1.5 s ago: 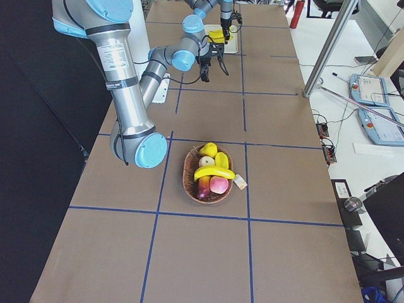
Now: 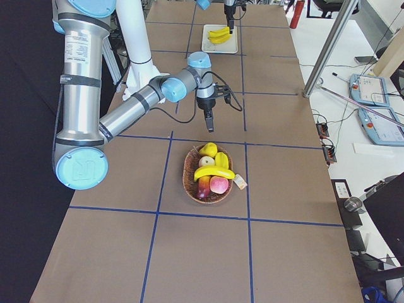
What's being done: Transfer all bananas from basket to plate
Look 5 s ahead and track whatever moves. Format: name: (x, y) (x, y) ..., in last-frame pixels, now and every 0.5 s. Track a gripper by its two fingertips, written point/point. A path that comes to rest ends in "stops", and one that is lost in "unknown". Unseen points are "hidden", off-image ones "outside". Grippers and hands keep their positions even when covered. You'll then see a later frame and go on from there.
yellow banana: (214, 172) (214, 172) (214, 172) (214, 172) (214, 172) (214, 172) (215, 170) (217, 167) (223, 150) (229, 117) (226, 85)
robot's left gripper: (227, 28)/(230, 35) (229, 31)/(232, 37) (228, 33)/(231, 39) (228, 33)/(231, 39) (228, 33)/(231, 39) (228, 33)/(231, 39) (228, 33)/(231, 39) (228, 33)/(231, 39) (228, 33)/(231, 39) (229, 34)/(233, 39) (232, 43)/(236, 44)
robot's right gripper: (210, 117)/(211, 130) (204, 144)/(208, 159) (206, 156)/(210, 170) (201, 160)/(206, 174) (200, 166)/(204, 176) (199, 167)/(203, 177) (201, 167)/(204, 176) (203, 168)/(205, 175) (208, 153)/(210, 159) (222, 108)/(223, 115) (220, 69)/(220, 76)

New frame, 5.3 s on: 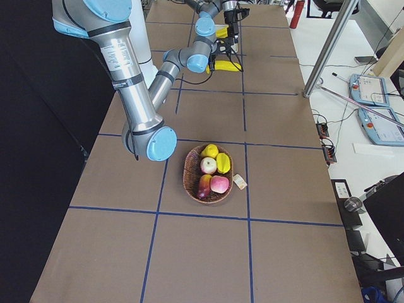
yellow banana: (223, 66) (216, 61) (211, 57) (211, 57) (216, 57) (223, 55) (224, 51) (223, 46) stops
robot's left gripper: (232, 47)/(236, 45) (225, 52)/(229, 48) (215, 61)/(218, 58) (214, 63)/(216, 61) (216, 63)/(217, 62) (224, 61)/(226, 61) (231, 49)/(232, 51) (226, 42)/(228, 45) (222, 40)/(224, 44) (222, 36)/(225, 44) (229, 24)/(230, 32)
robot's right gripper: (211, 63)/(212, 70) (201, 58)/(202, 65) (200, 56)/(201, 62) (200, 55)/(201, 62) (200, 51)/(202, 63) (200, 48)/(202, 63) (202, 57)/(203, 72) (208, 68)/(208, 82) (216, 78)/(218, 90) (226, 96)/(230, 109) (233, 135)/(240, 152)

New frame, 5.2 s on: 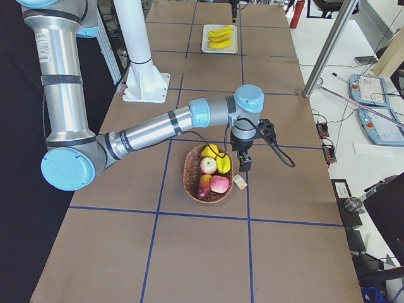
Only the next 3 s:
robot's left gripper: (232, 17)/(232, 25) outside/(232, 4) outside outside stops
robot's right gripper: (234, 149)/(241, 168) (233, 173)/(240, 196) (228, 187)/(232, 210) (221, 197)/(224, 221) stops

